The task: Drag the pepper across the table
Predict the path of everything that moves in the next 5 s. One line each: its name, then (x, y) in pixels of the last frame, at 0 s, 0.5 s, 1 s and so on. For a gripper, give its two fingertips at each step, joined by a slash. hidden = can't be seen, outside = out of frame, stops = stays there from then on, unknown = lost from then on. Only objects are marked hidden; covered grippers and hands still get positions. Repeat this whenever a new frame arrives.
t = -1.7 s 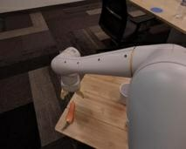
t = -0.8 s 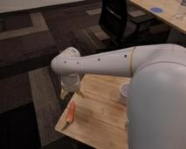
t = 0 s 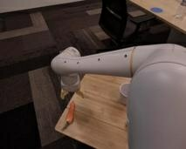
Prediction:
robot's right gripper: (65, 97)/(83, 95) (65, 97)/(83, 95) (65, 97)/(83, 95) (65, 97)/(83, 95) (65, 97)/(83, 95) (65, 98)/(83, 96) (64, 103)/(82, 101) (63, 108)/(81, 107) (62, 112)/(80, 111) (59, 114)/(77, 111) (55, 115)/(72, 111)

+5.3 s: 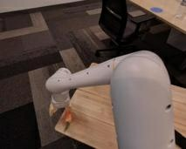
orange pepper: (68, 115) (67, 115) (67, 115) (67, 115) (67, 115) (67, 115) (67, 115) (67, 115) (67, 115) (65, 115) (60, 115)
robot's right gripper: (52, 114)/(69, 109) (41, 114)/(58, 105) (41, 109)/(58, 101) (48, 111)/(66, 103) (52, 117)/(70, 108) (61, 116)/(79, 109) (62, 116)/(79, 109) (61, 117)/(78, 110) (58, 119)/(75, 111) (56, 121)/(72, 113) (50, 122)/(66, 113)

